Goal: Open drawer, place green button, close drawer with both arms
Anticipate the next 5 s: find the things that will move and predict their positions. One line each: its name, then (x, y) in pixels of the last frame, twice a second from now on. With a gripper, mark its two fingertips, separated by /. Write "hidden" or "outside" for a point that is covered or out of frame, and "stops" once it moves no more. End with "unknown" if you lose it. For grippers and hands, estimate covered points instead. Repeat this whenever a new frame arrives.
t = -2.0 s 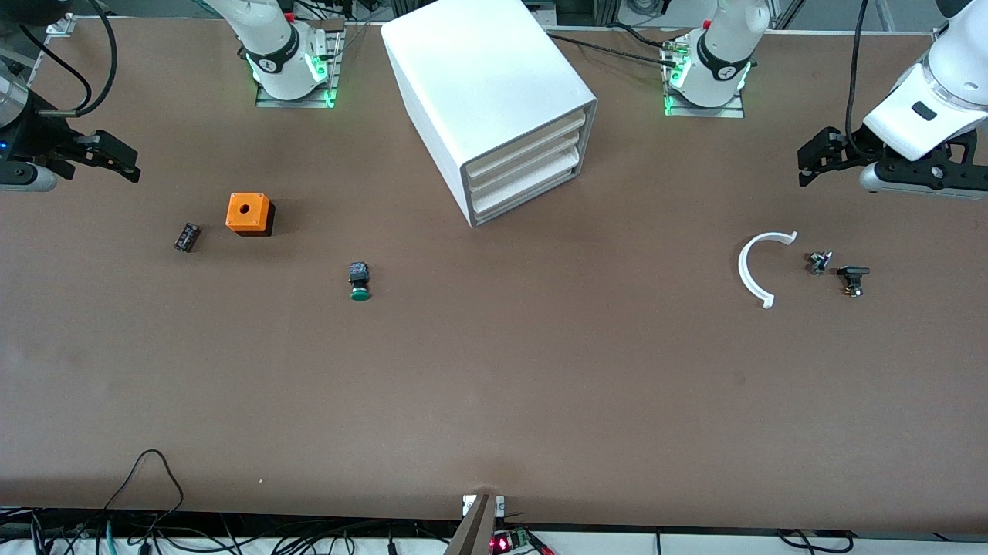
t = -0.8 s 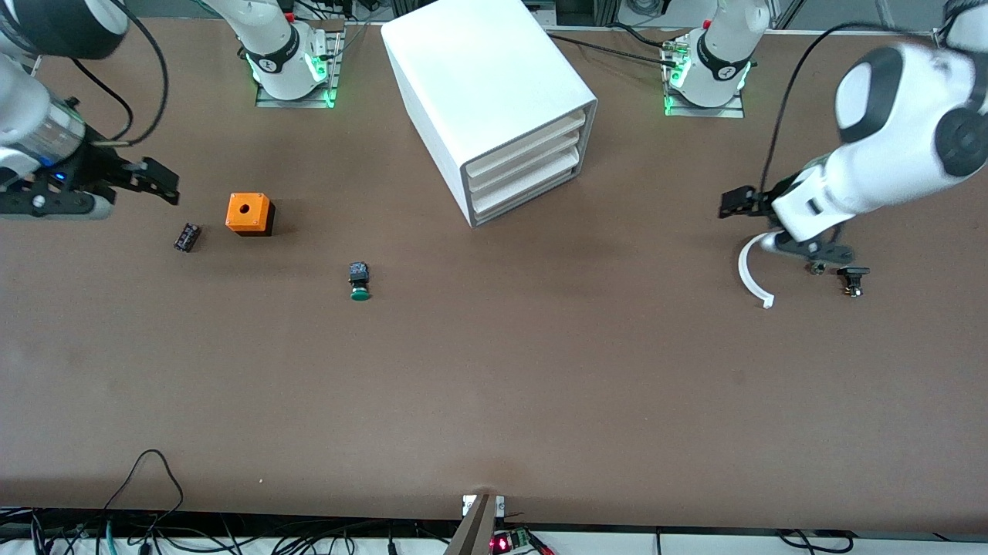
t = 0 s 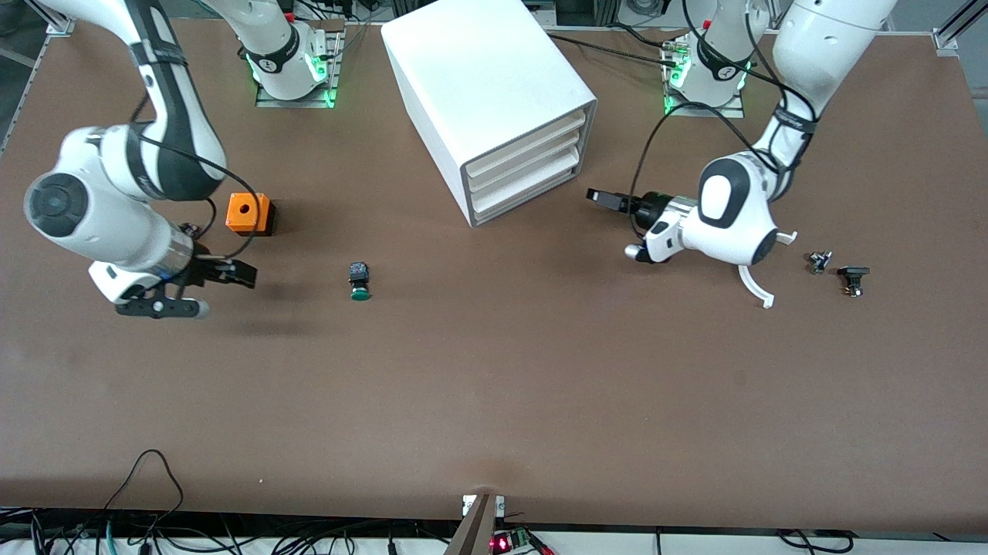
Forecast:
green push button: (360, 281) (360, 281) (360, 281) (360, 281) (360, 281) (357, 290) (354, 299) (355, 307) (418, 290) (543, 221) (545, 221)
white drawer: (494, 151) (501, 157) (508, 163) (519, 175) (545, 208) stops
robot's left gripper: (587, 193)/(610, 197) (543, 173)/(566, 178) (542, 171)/(552, 174) (577, 211)/(586, 215) (606, 237)/(627, 245) (710, 271)/(740, 281) (830, 201)/(885, 221) (846, 192)/(909, 207) stops
robot's right gripper: (203, 282)/(249, 284) (278, 294)/(322, 290) (331, 288)/(372, 278) (333, 290)/(372, 275) (334, 287)/(372, 273) (331, 283)/(363, 273) (340, 281)/(356, 276) (332, 305)/(350, 298) (405, 296)/(419, 279) (525, 239)/(529, 220) (542, 228)/(538, 211)

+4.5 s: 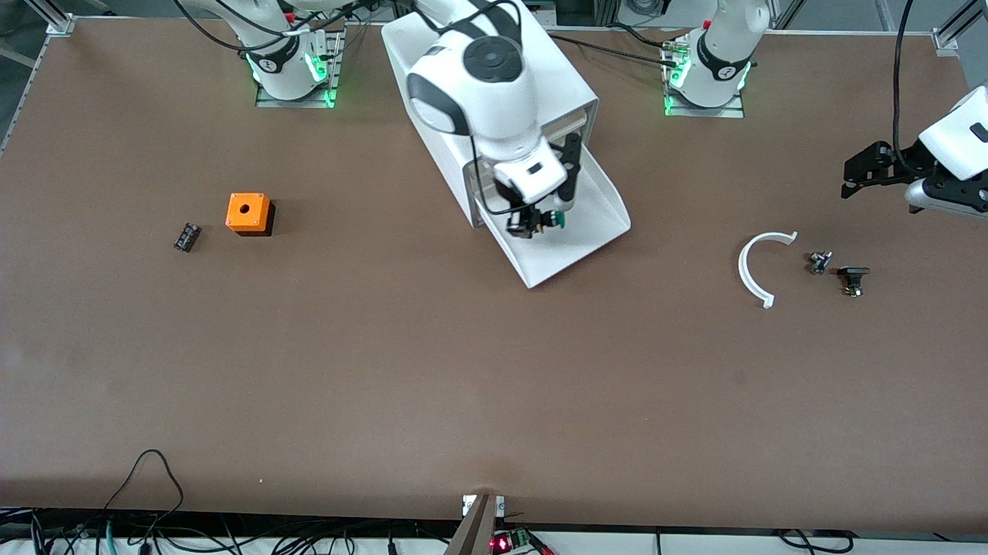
white drawer: (545, 208) (545, 208) (545, 208) (545, 208) (545, 208) (545, 208) (544, 207) (541, 205) (539, 202) (522, 183) (503, 162)
robot's left gripper: (846, 193)/(908, 207) (846, 193)/(908, 207) (846, 193)/(908, 207) (846, 194)/(908, 207) (840, 201)/(900, 215) (808, 220)/(862, 233) (699, 263)/(746, 263) (632, 267)/(672, 259) (600, 248)/(638, 239) (563, 214)/(601, 207) (551, 183)/(590, 178)
robot's right gripper: (526, 238)/(529, 220) (541, 228)/(538, 211) (537, 234)/(532, 218) (546, 242)/(537, 207) (514, 265)/(523, 226) (400, 294)/(449, 268) (220, 274)/(278, 281) (113, 260)/(172, 276) (46, 245)/(111, 256) (65, 234)/(129, 243) (75, 211)/(133, 219)

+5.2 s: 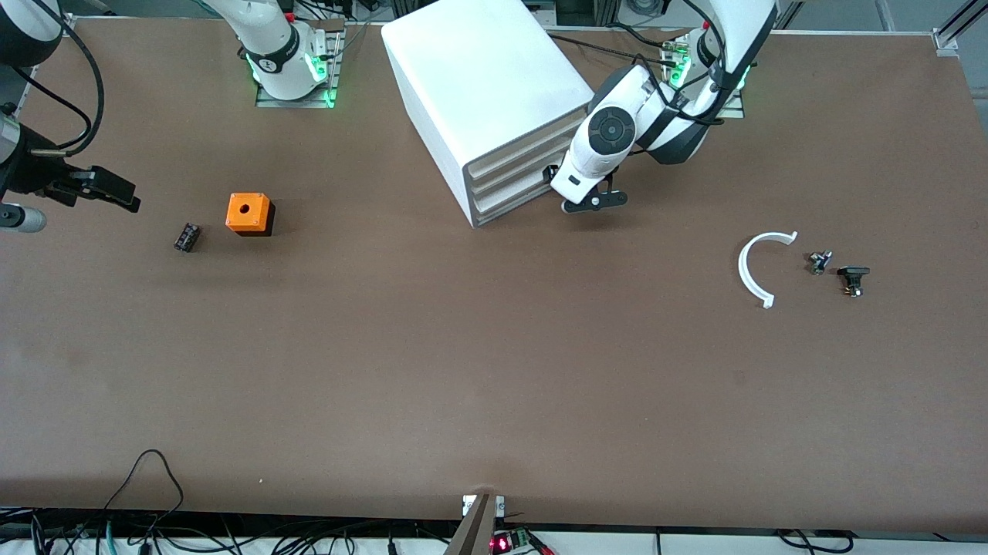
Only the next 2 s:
robot's left gripper: (555, 180)/(593, 174) (603, 235)/(641, 222) (720, 236)/(767, 229) (838, 180)/(899, 182) (828, 181)/(889, 184)
robot's right gripper: (76, 201)/(135, 207) (83, 189)/(140, 194) (91, 178)/(147, 183) stops

